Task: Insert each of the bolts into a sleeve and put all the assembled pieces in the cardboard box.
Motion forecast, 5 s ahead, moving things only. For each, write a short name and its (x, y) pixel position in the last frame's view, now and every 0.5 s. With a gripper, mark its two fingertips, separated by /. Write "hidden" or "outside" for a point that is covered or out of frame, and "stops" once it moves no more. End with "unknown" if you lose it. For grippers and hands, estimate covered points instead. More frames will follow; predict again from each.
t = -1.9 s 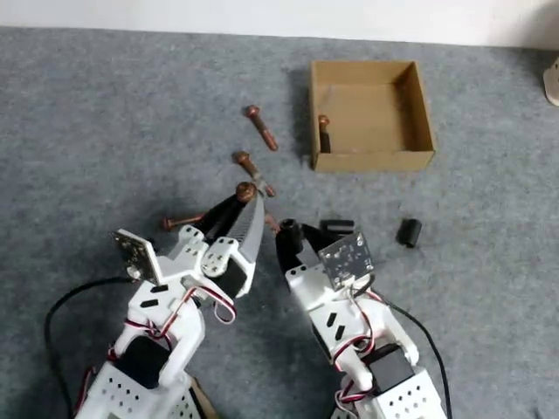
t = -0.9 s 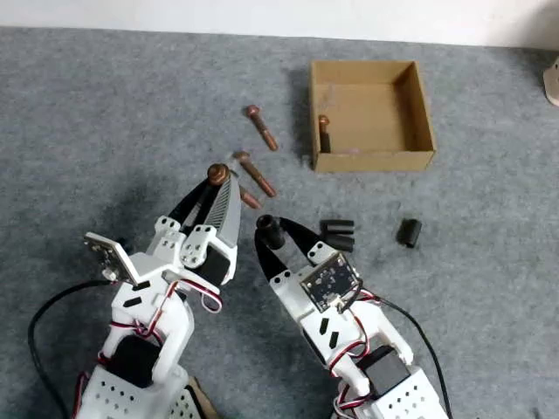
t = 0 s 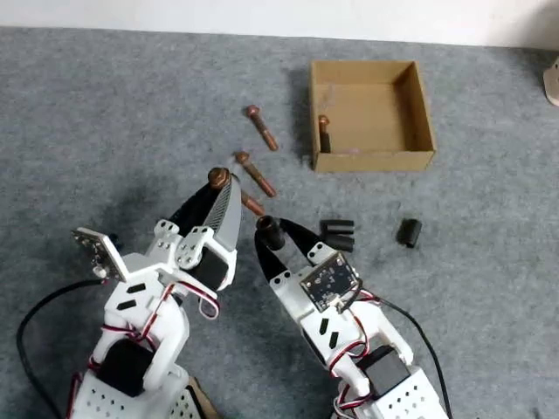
copper bolt: (239, 195) (255, 213) (278, 219) (315, 209) (335, 209) (334, 210) (342, 160) (350, 110) (343, 125) hidden (336, 134)
black sleeve: (270, 232) (272, 235) (285, 232) (318, 219) (336, 217) (334, 228) hidden hidden hidden hidden (336, 140)
left gripper: (218, 180)/(234, 175) (238, 198)/(253, 195) (249, 209)/(275, 216) (246, 208)/(303, 239) (240, 207)/(316, 250) (232, 205)/(312, 244) stops
right gripper: (257, 232)/(279, 219) (258, 233)/(279, 220) (272, 227)/(293, 215) (303, 208)/(327, 202) (321, 205)/(346, 202) (321, 211)/(346, 208) (331, 163)/(353, 160) (340, 114)/(361, 112) (334, 131)/(354, 128) (328, 131)/(362, 127) (367, 122)/(400, 122)

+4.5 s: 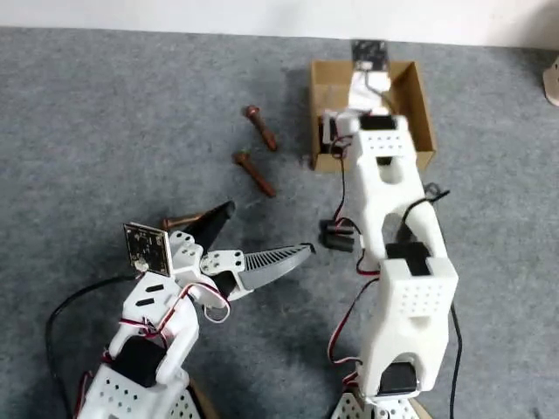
left gripper: (232, 205)/(314, 247) (232, 205)/(314, 247) (232, 205)/(314, 247) (232, 205)/(314, 247) (232, 205)/(314, 247) (227, 209)/(309, 247) (200, 226)/(284, 244) (164, 237)/(247, 230) (163, 238)/(200, 183) (160, 251)/(191, 204) (158, 256)/(175, 217)
right gripper: (328, 131)/(362, 127) (367, 122)/(400, 122) (396, 179)/(431, 183) (404, 220)/(437, 227) (399, 232)/(429, 238) (399, 234)/(420, 239) (387, 243)/(409, 245) (359, 249)/(381, 245) (353, 258)/(375, 255) stops

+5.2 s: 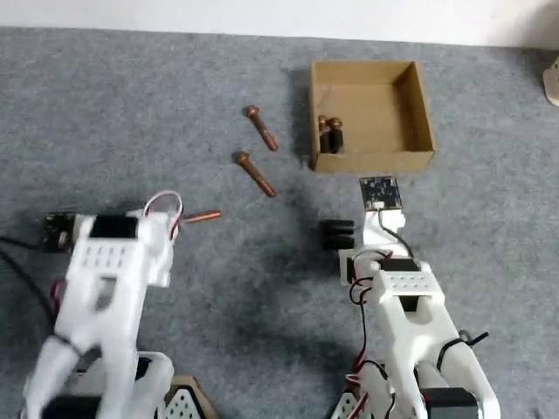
copper bolt: (190, 219) (190, 219) (190, 219) (189, 213) (186, 213) (202, 222) (219, 217) (239, 200) (260, 180) (275, 174) (282, 191)
black sleeve: hidden hidden hidden hidden hidden (348, 253) (326, 252) (311, 245) (298, 238) (291, 234) (292, 236)
left gripper: (157, 258)/(169, 222) (167, 248)/(174, 214) (171, 237)/(173, 208) (170, 223)/(171, 204) (169, 221)/(170, 207) (184, 225)/(188, 213) (202, 206)/(213, 198) (224, 185)/(236, 179) (245, 164)/(259, 160) (261, 157)/(275, 154) (268, 172)/(283, 169)
right gripper: (352, 260)/(374, 257) (352, 260)/(374, 257) (352, 260)/(374, 257) (352, 260)/(374, 257) (352, 259)/(374, 256) (339, 249)/(361, 245) (313, 244)/(336, 238) (297, 237)/(320, 229) (284, 229)/(305, 218) (277, 225)/(298, 213) (278, 227)/(299, 216)

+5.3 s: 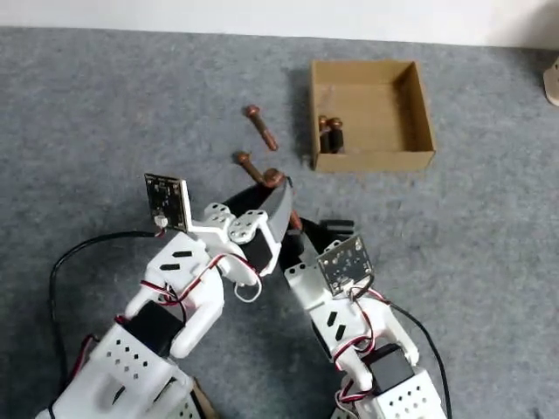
copper bolt: (286, 201) (275, 196) (280, 209) (297, 224) (311, 229) (324, 231) (337, 234) (352, 188) (359, 136) (355, 101) hidden
black sleeve: (293, 237) (292, 237) (293, 237) (303, 237) (314, 239) (326, 240) (338, 242) hidden hidden hidden hidden
left gripper: (273, 181)/(287, 178) (262, 177)/(276, 173) (270, 191)/(285, 190) (288, 213)/(304, 216) (265, 224)/(300, 226) (231, 233)/(291, 232) (197, 241)/(282, 237) stops
right gripper: (279, 229)/(300, 218) (278, 228)/(299, 216) (279, 228)/(297, 216) (289, 226)/(309, 214) (300, 226)/(322, 216) (311, 225)/(335, 219) (322, 224)/(348, 222) (340, 188)/(364, 185) (349, 143)/(371, 140) (345, 119)/(365, 117) (344, 134)/(368, 132)

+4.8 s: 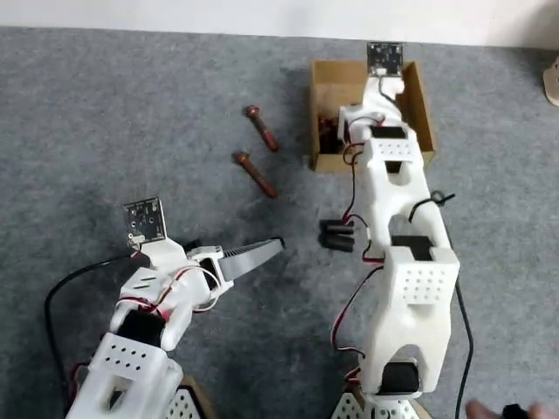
left gripper: (199, 242)/(283, 240) (199, 242)/(283, 240) (199, 242)/(283, 240) (199, 242)/(283, 240) (199, 242)/(283, 240) (199, 241)/(283, 240) (199, 241)/(283, 239) (199, 241)/(283, 239) (199, 241)/(282, 240) (193, 238)/(277, 235) (186, 227)/(270, 219)
right gripper: (343, 135)/(363, 134) (345, 131)/(376, 130) (354, 146)/(380, 125) (350, 198)/(370, 173) (341, 236)/(351, 210) (339, 238)/(346, 213) (338, 239)/(341, 215) (337, 250)/(341, 229) (337, 252)/(344, 232) (334, 245)/(349, 231) (333, 233)/(354, 226)

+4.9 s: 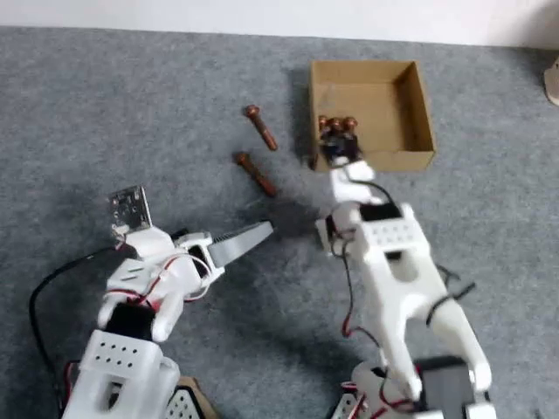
left gripper: (187, 230)/(272, 224) (182, 213)/(266, 197) (192, 179)/(266, 159) (207, 150)/(270, 127) (217, 136)/(276, 117) (204, 131)/(259, 104) (210, 136)/(265, 116) (216, 141)/(270, 127) (218, 143)/(272, 130) (228, 142)/(260, 133) (225, 141)/(264, 132)
right gripper: (331, 230)/(352, 222) (341, 246)/(362, 242) (339, 246)/(361, 241) (336, 247)/(358, 242) (336, 247)/(358, 242) (336, 247)/(358, 242) (334, 247)/(356, 241) stops

